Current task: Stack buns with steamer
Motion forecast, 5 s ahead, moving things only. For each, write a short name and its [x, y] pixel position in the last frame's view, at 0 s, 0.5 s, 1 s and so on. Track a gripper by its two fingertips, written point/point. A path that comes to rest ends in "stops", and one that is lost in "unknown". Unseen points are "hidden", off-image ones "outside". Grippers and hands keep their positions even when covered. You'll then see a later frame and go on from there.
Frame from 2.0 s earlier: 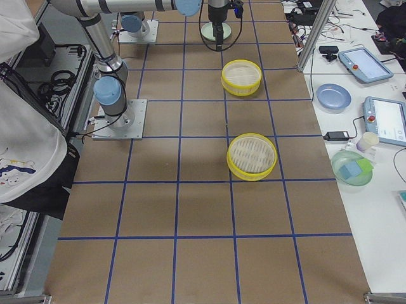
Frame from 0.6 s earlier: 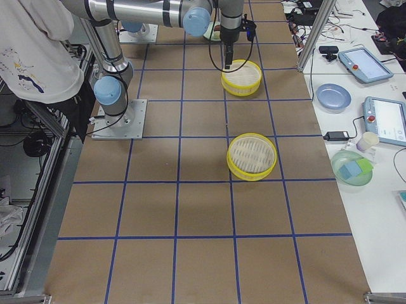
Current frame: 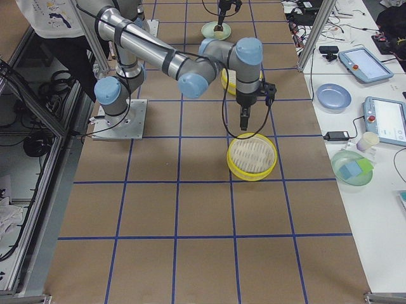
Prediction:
yellow steamer tier: [252, 157] [252, 157] [252, 157] [252, 157] [252, 157] [250, 157] [247, 153] [247, 137] [252, 120] [253, 103] [253, 89]
white bun: [221, 26] [224, 25] [228, 24] [232, 22] [236, 26] [239, 35] [238, 57] [239, 61] hidden hidden hidden
robot's left gripper: [220, 21]/[218, 29] [217, 31]/[215, 37] [217, 34]/[216, 37] [228, 25]/[228, 26] [236, 30]/[237, 31] [237, 49]/[237, 49] [236, 61]/[237, 62] [235, 62]/[238, 64] [235, 59]/[240, 62] [241, 37]/[244, 41] [237, 11]/[237, 18]
robot's right gripper: [246, 112]/[244, 129] [255, 151]/[256, 168] [255, 159]/[257, 176] [254, 163]/[257, 179] [254, 168]/[259, 182] [254, 173]/[256, 178] [255, 171]/[255, 173] [251, 154]/[251, 156] [256, 134]/[256, 136] [256, 118]/[256, 120] [253, 101]/[253, 102]

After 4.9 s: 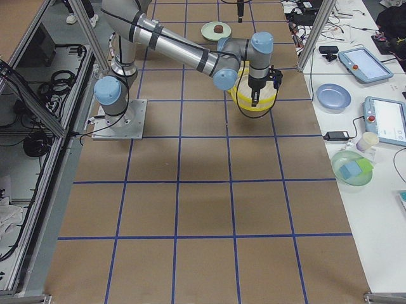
yellow steamer tier: [253, 90] [250, 82] [247, 73] [245, 69] stops
robot's left gripper: [238, 14]/[239, 21] [231, 8]/[228, 15] [224, 19]/[221, 25] [221, 25]/[219, 32] [219, 29]/[218, 33] [223, 27]/[223, 28] [229, 19]/[229, 20] [231, 18]/[231, 18] [234, 18]/[234, 18] [238, 20]/[239, 21] [243, 32]/[243, 32]
robot's right gripper: [254, 104]/[254, 105] [250, 90]/[249, 91] [243, 82]/[242, 83] [238, 79]/[237, 80] [238, 79]/[238, 80] [237, 78]/[237, 79] [237, 78]/[237, 79] [236, 79]/[235, 80] [236, 80]/[235, 81] [239, 73]/[236, 81] [238, 59]/[233, 71]

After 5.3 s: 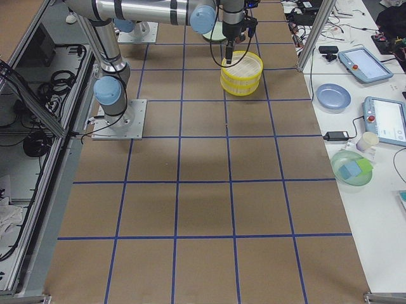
robot's left gripper: [241, 40]/[242, 40] [236, 48]/[241, 49] [237, 45]/[245, 46] [241, 29]/[246, 32] [234, 6]/[234, 13] outside outside stops
robot's right gripper: [231, 50]/[229, 63] [224, 46]/[226, 60] stops

